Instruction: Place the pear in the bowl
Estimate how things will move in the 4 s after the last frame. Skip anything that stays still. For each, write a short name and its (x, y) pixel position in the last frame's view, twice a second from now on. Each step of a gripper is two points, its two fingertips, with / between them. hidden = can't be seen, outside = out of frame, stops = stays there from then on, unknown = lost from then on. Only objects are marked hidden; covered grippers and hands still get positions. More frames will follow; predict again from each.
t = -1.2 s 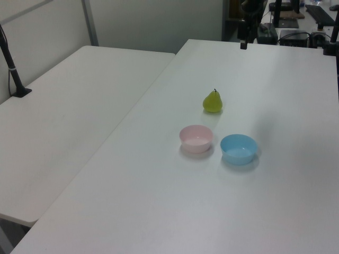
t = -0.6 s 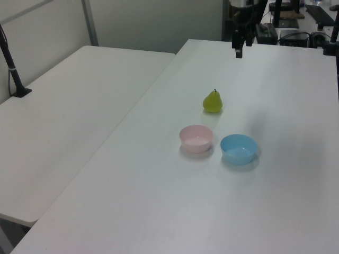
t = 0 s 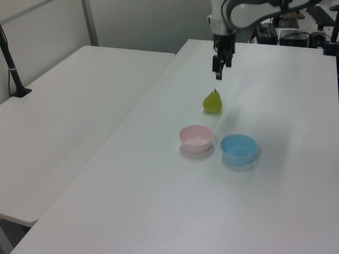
green pear: (212, 103) (212, 103) (211, 100) (207, 91) (201, 91) (198, 122) (195, 134) (194, 137) (194, 137)
gripper: (229, 67)/(220, 79) (218, 97)/(210, 109) (214, 99)/(210, 109) (211, 84)/(206, 92) (203, 87)/(199, 95) (201, 118)/(198, 128) (198, 126)/(194, 139) (205, 87)/(198, 100) (241, 50)/(232, 60)

